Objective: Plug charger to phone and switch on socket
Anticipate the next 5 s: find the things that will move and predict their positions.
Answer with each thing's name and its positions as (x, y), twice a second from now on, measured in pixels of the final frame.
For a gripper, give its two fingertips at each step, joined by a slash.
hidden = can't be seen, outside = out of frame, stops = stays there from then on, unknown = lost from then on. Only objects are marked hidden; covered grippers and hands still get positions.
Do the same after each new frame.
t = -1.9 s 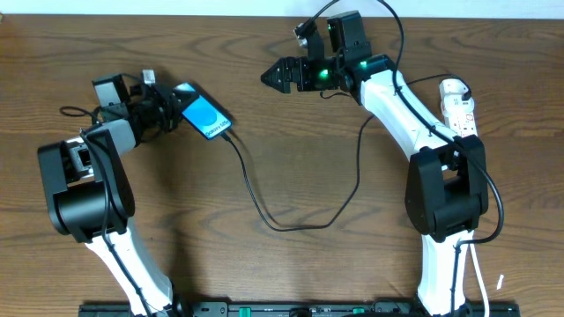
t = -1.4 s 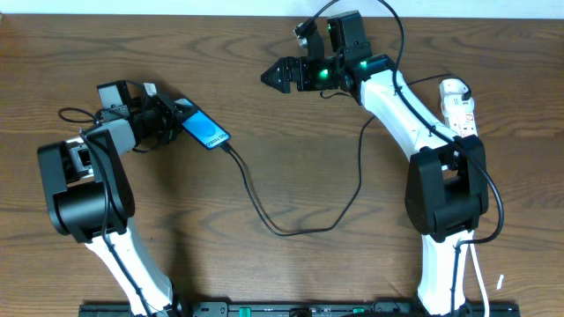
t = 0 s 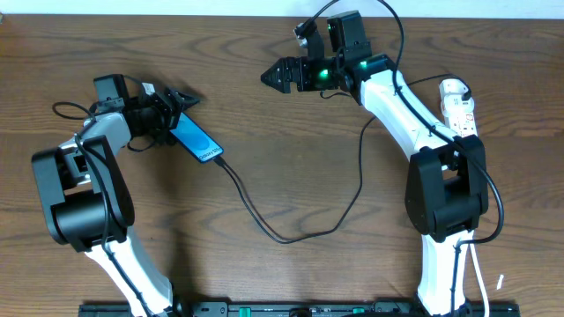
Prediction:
blue-screen smartphone: (190, 134) (188, 137) (187, 139) (188, 140) (189, 141) (191, 141) (193, 142) (195, 143) stops
robot's left gripper: (186, 126)/(196, 102) (183, 132)/(193, 106) (181, 137)/(191, 110) (180, 139)/(191, 112) (179, 143)/(191, 116) (178, 146)/(191, 119) (178, 147)/(191, 120) (178, 150)/(191, 123) (178, 153)/(191, 126) (155, 169)/(176, 144) (145, 120)/(182, 112)

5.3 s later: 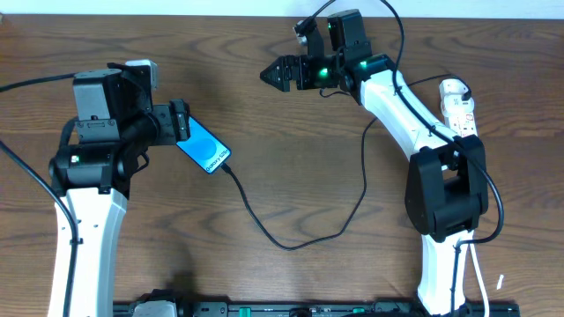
robot's right gripper: (260, 74)/(286, 72) (275, 86)/(301, 88) (354, 82)/(388, 88) (432, 83)/(471, 97) (485, 87)/(524, 108) (464, 109)/(500, 128) (453, 107)/(486, 125) (451, 105)/(483, 120) (447, 108)/(478, 123) (443, 101)/(475, 114) (437, 97)/(470, 108)

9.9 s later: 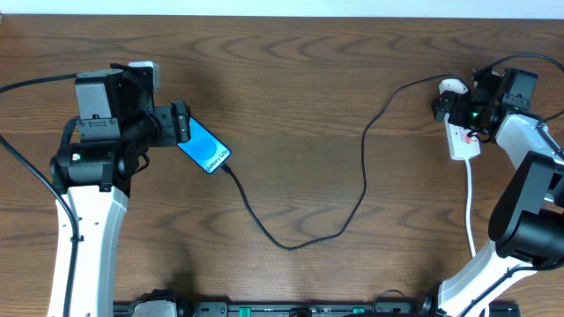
robot's right gripper: (430, 103)/(464, 112) (430, 102)/(463, 112) (429, 103)/(462, 112) (429, 103)/(462, 113) (428, 103)/(461, 113) (428, 103)/(461, 113) (428, 104)/(461, 114) (426, 107)/(460, 116) (427, 106)/(460, 117) (424, 116)/(456, 130) (451, 113)/(487, 134)

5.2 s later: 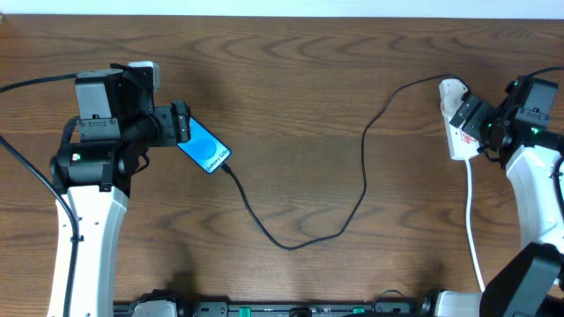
robot's left gripper: (148, 109)/(188, 109) (148, 109)/(188, 109) (148, 109)/(188, 109) (147, 109)/(187, 109) (150, 121)/(190, 122) (147, 143)/(188, 145) (150, 158)/(190, 161) (150, 170)/(191, 174) (152, 177)/(193, 181) (153, 179)/(193, 182) (144, 183)/(183, 180)

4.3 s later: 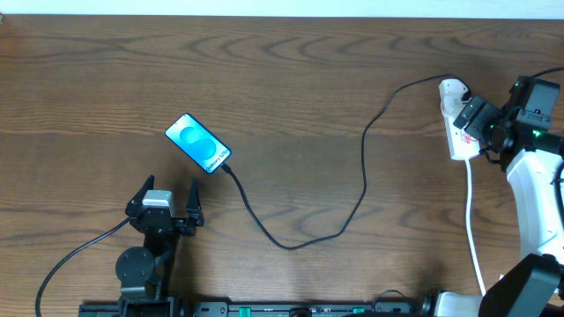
robot's right gripper: (466, 113)/(504, 138) (466, 113)/(504, 138) (466, 113)/(504, 138) (466, 113)/(504, 138) (466, 113)/(504, 138) (465, 114)/(504, 139) (446, 107)/(483, 129) (427, 121)/(464, 139) (440, 129)/(479, 149) (436, 165)/(479, 179) (431, 176)/(477, 188)

